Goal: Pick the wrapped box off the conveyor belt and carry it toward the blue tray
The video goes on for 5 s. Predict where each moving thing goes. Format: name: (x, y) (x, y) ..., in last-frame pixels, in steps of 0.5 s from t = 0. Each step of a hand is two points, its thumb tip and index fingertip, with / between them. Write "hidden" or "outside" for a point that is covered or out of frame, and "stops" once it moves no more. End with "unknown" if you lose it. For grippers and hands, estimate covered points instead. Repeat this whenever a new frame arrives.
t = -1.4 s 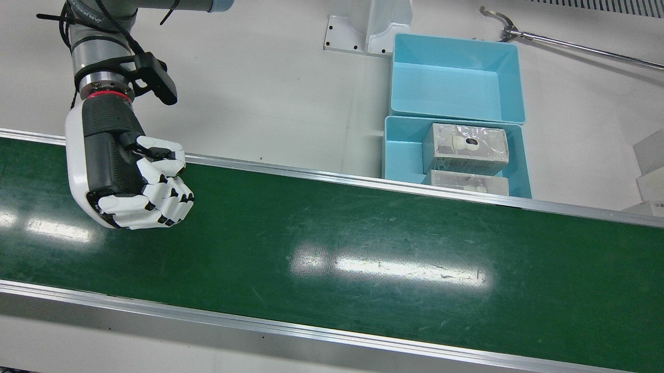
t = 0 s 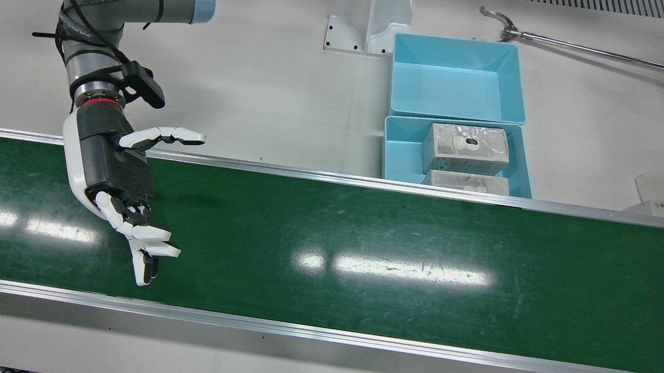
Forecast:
five-fingered robot hand: (204, 139)/(170, 235) (214, 138)/(186, 228) (224, 136)/(202, 222) (231, 135)/(212, 218) (235, 134)/(217, 217) (239, 133)/(222, 216) (241, 132)/(225, 214) (243, 132)/(227, 212) (245, 132)/(229, 211) (245, 133)/(229, 211) (240, 136)/(222, 209)

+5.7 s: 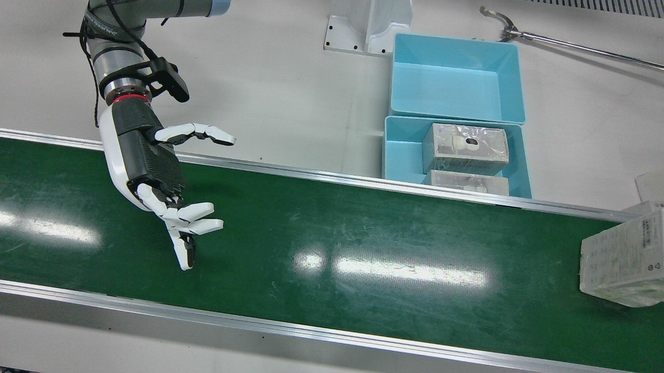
plastic-wrapped white box: (642, 258) (625, 255) (607, 252) (587, 249) (567, 246) (545, 243) (523, 240) (501, 236) (481, 234) (460, 231) (439, 228)
five-fingered robot hand: (233, 141)/(213, 207) (214, 132)/(184, 219) (199, 125)/(161, 228) (201, 127)/(166, 231) (204, 130)/(171, 234) (207, 127)/(176, 233) (210, 122)/(181, 231) (213, 120)/(185, 229) (216, 125)/(188, 227) stops

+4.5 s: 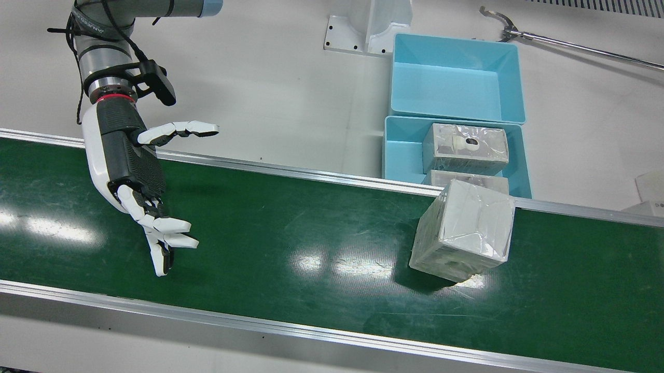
plastic-wrapped white box: (462, 231) (441, 228) (419, 225) (398, 222) (378, 219) (356, 217) (333, 214) (311, 210) (289, 207) (268, 204) (250, 200)
five-fingered robot hand: (218, 128)/(190, 226) (219, 127)/(192, 226) (221, 126)/(194, 225) (222, 125)/(196, 225) (225, 125)/(200, 224) (228, 125)/(204, 223) (234, 130)/(210, 223) (244, 136)/(220, 225) (255, 143)/(231, 228) (260, 149)/(240, 231) (263, 155)/(247, 232)

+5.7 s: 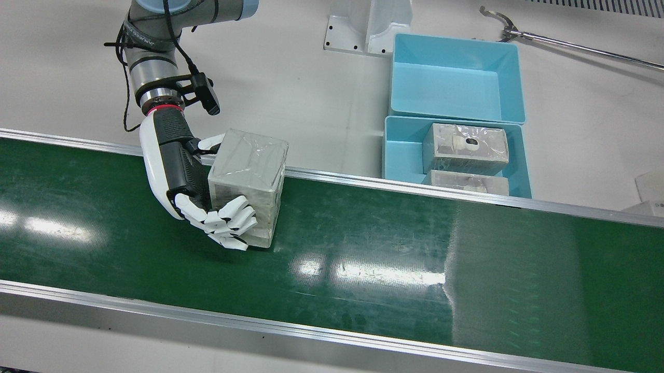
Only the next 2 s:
plastic-wrapped white box: (248, 189) (318, 145) (388, 102) (420, 111) (437, 132)
five-fingered robot hand: (252, 147)/(245, 199) (317, 104)/(316, 153) (381, 60)/(387, 108) (411, 72)/(425, 115) (427, 97)/(448, 135)

